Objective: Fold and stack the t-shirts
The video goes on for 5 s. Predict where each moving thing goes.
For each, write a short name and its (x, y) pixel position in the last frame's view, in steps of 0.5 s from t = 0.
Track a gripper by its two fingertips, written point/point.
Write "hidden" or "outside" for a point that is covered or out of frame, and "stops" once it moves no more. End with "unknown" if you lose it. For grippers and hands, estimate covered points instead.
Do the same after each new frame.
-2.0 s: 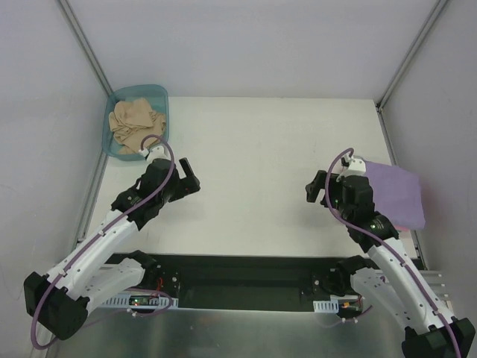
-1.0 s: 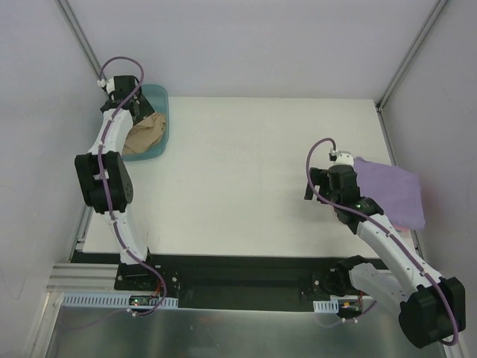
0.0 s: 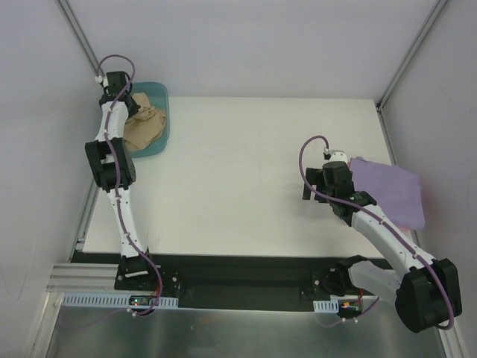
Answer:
tan t-shirt: (141, 123) (149, 119) (207, 87) (234, 175) (247, 188) (247, 188) (247, 188) (247, 188) (247, 188) (244, 189) (229, 191)
robot's left gripper: (132, 113)/(133, 112) (152, 96)/(153, 96) (177, 56)/(178, 56) (251, 127)/(255, 128) (218, 158)/(244, 160) (198, 211)/(220, 205) (205, 193)/(222, 186) (214, 184)/(226, 179) (223, 182)/(224, 182) (208, 177)/(208, 177) (193, 179)/(193, 179)
robot's right gripper: (306, 190)/(332, 191) (308, 183)/(333, 185) (311, 183)/(337, 186) (314, 185)/(340, 188) (311, 189)/(337, 192) (304, 192)/(329, 194) (303, 191)/(327, 194) (303, 191)/(328, 193) (303, 192)/(328, 194) (303, 191)/(328, 193) (267, 180)/(288, 177)

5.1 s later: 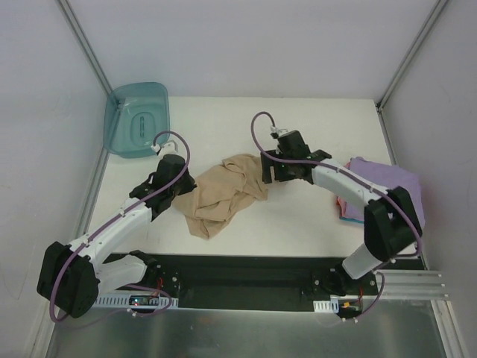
tan t-shirt: (227, 192) (224, 192) (234, 171) (232, 187) (242, 200) (242, 208) (242, 205) (244, 189) (246, 173) stops
robot's left gripper: (192, 180)/(193, 179) (186, 179)/(187, 179) (160, 148)/(161, 148) (136, 145)/(137, 145) (172, 130)/(198, 123) (180, 163)/(206, 157) (179, 213)/(204, 205) (181, 196)/(204, 187) (188, 175)/(211, 167) (168, 205)/(191, 193) (164, 226)/(175, 218)
robot's right gripper: (264, 179)/(284, 175) (264, 176)/(264, 176) (309, 144)/(309, 144) (347, 157)/(347, 157) (319, 149)/(343, 151) (302, 172)/(327, 175) (289, 207)/(313, 211) (292, 190)/(314, 197) (294, 171)/(317, 177) (309, 184)/(332, 194) (313, 184)/(336, 195)

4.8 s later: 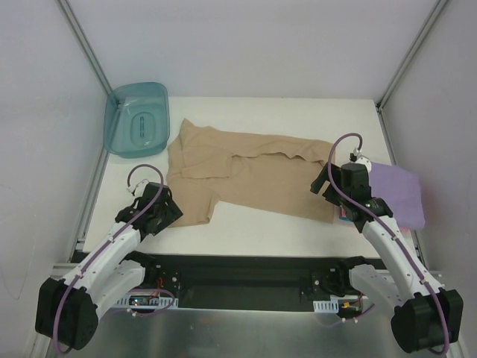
tan t-shirt: (246, 173) (246, 173) (246, 173) (239, 176) (238, 176) (238, 176) (237, 173) (233, 164) (231, 184) (218, 217) (235, 200)
robot's left gripper: (164, 224)/(179, 214) (164, 225)/(171, 219) (167, 218)/(167, 217) (149, 214)/(149, 214) (154, 214)/(155, 214) (156, 212)/(156, 212) (157, 211)/(158, 210) (154, 171)/(155, 170) (88, 114)/(88, 113) outside (121, 57)/(122, 57)
robot's right gripper: (313, 184)/(335, 195) (313, 184)/(336, 195) (311, 186)/(334, 196) (301, 205)/(325, 213) (309, 224)/(325, 231) (312, 226)/(321, 230) (317, 227)/(317, 227) (325, 171)/(325, 171) (397, 133)/(397, 133) (449, 164)/(449, 164) (387, 126)/(387, 127)

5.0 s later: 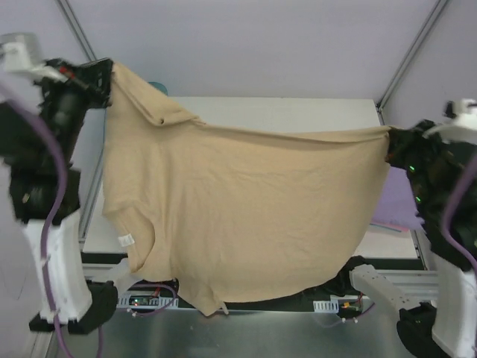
tan t-shirt: (235, 200) (244, 199) (246, 198) (246, 205) (246, 209) stops
robot's left gripper: (110, 57)/(111, 56) (184, 114)/(184, 114) (183, 120)/(184, 120) (175, 147)/(175, 146) (169, 167)/(170, 166) (172, 194)/(173, 194) (164, 209)/(178, 198) (171, 195)/(191, 181) (185, 205)/(204, 192) stops
robot's right gripper: (393, 129)/(393, 129) (334, 150)/(334, 150) (328, 145)/(329, 146) (334, 149)/(335, 150) (338, 154)/(340, 154) (337, 164)/(340, 164) (331, 175)/(350, 177) (279, 173)/(303, 171) (220, 201)/(230, 200) (214, 200)/(219, 200) (213, 199)/(215, 198)

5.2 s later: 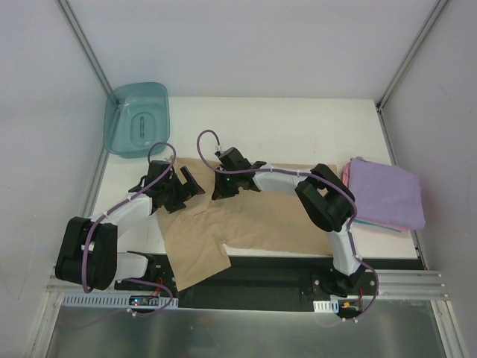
tan t-shirt: (246, 212) (245, 212) (245, 212) (243, 213) (242, 213) (243, 202) (243, 189) stops
robot's left gripper: (185, 205)/(203, 191) (182, 205)/(201, 191) (180, 206)/(199, 192) (176, 202)/(196, 189) (181, 184)/(201, 172) (183, 162)/(203, 151) (181, 154)/(202, 144) (179, 226)/(205, 219) (169, 265)/(191, 258) (175, 259)/(189, 253) (183, 255)/(189, 252)
robot's right gripper: (213, 198)/(213, 198) (219, 200)/(219, 200) (230, 209)/(236, 209) (240, 190)/(264, 188) (287, 173)/(309, 180) (294, 154)/(314, 164) (296, 150)/(317, 158) (297, 175)/(319, 182) (298, 178)/(321, 184) stops

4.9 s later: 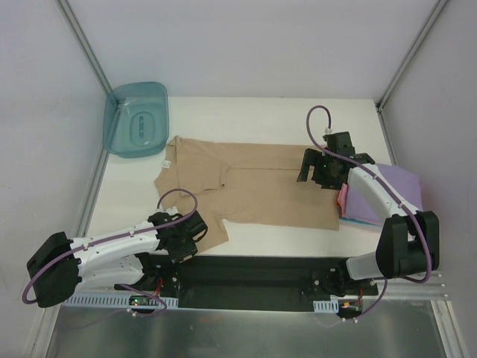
tan t-shirt: (243, 189) (243, 189) (243, 189) (244, 187) (244, 187) (244, 186) (246, 179) (248, 172) stops
robot's left gripper: (181, 256)/(189, 252) (187, 253)/(188, 252) (187, 252)/(188, 251) (181, 234)/(182, 234) (180, 230)/(180, 230) (180, 222)/(180, 222) (180, 194)/(180, 193) (181, 158)/(182, 158) (182, 143)/(191, 139) (183, 166)/(205, 156) (200, 174)/(201, 174)
robot's right gripper: (299, 180)/(321, 186) (299, 184)/(322, 190) (301, 191)/(324, 198) (311, 218)/(335, 229) (320, 222)/(332, 230) (328, 222)/(328, 222) (328, 196)/(328, 196) (327, 175)/(327, 175) (324, 161)/(329, 164) (307, 161)/(331, 168) (305, 168)/(329, 175)

